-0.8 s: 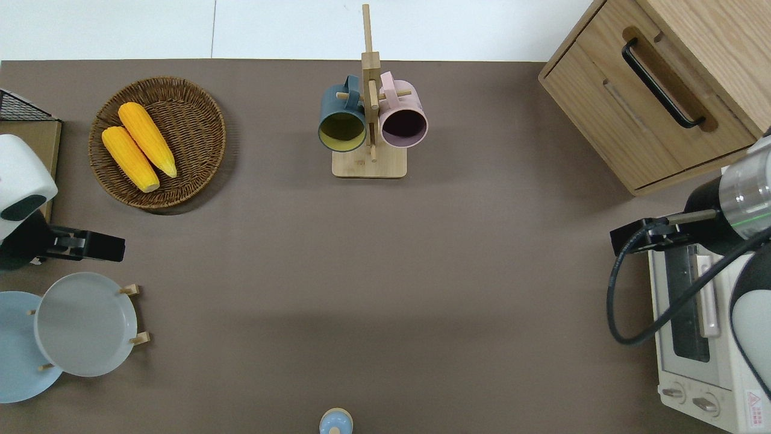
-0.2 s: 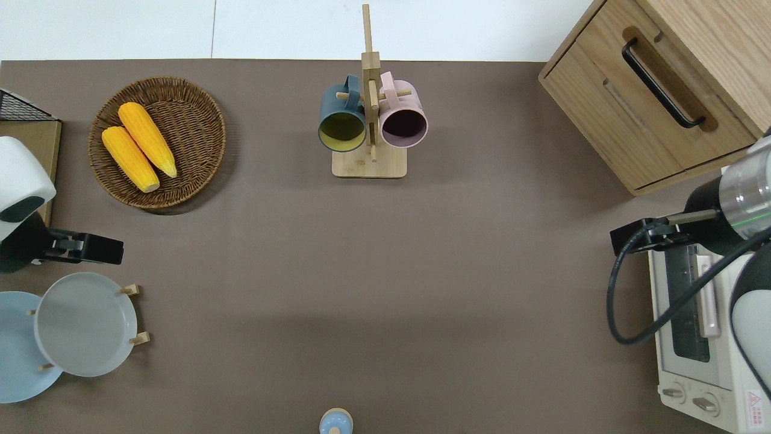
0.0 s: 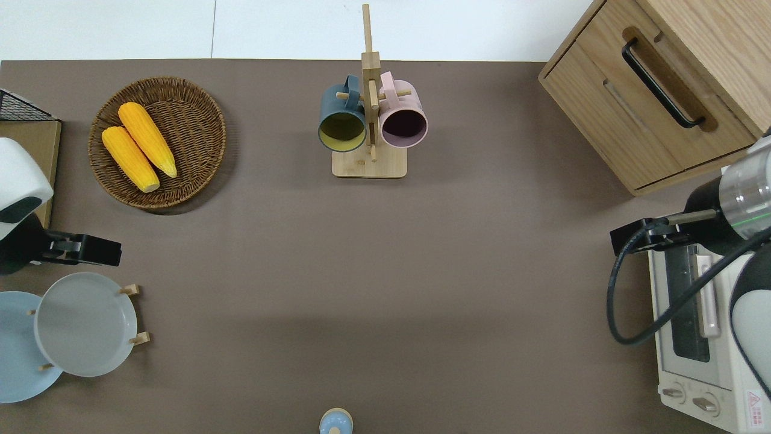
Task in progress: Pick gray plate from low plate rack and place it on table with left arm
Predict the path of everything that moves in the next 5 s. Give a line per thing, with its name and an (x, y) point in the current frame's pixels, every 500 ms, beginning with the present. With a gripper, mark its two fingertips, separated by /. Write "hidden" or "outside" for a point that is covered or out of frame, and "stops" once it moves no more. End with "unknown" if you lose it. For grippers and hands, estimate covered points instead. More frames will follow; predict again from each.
gray plate: (86, 324) (86, 324) (86, 324) (86, 324) (86, 324) (86, 324) (86, 324) (86, 324) (87, 323) (84, 322) (63, 323)
left gripper: (120, 253)/(117, 257) (110, 271)/(107, 274) (113, 286)/(109, 288) (91, 296)/(90, 300) (66, 306)/(67, 309) (68, 311)/(69, 314) (83, 314)/(83, 317) (82, 317)/(82, 321) (74, 317)/(73, 321) (70, 316)/(69, 320) (47, 314)/(47, 317)

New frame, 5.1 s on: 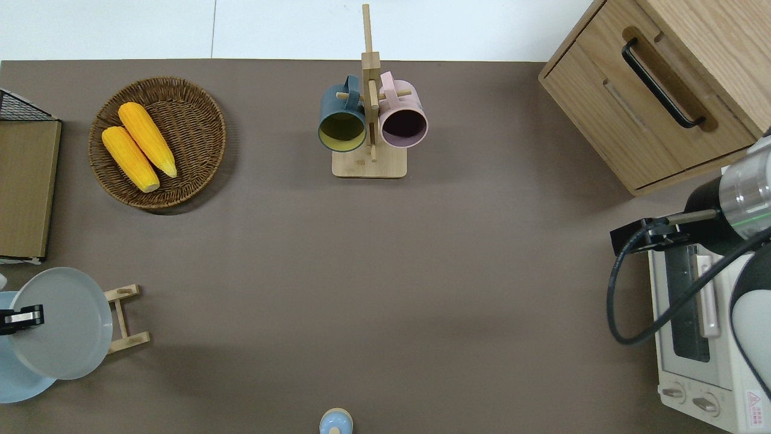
gray plate: (60, 323) (57, 319) (100, 313) (146, 308) (187, 304) (200, 306) (216, 310) (232, 310) (243, 310) stops
left gripper: (43, 313)/(43, 317) (39, 308)/(39, 311) (80, 302)/(80, 305) (125, 297)/(124, 299) (165, 292)/(164, 294) (178, 294)/(177, 296) (194, 298)/(192, 300) (197, 297)/(195, 300) (186, 291)/(184, 295) (136, 272)/(133, 276) (100, 258)/(96, 262)

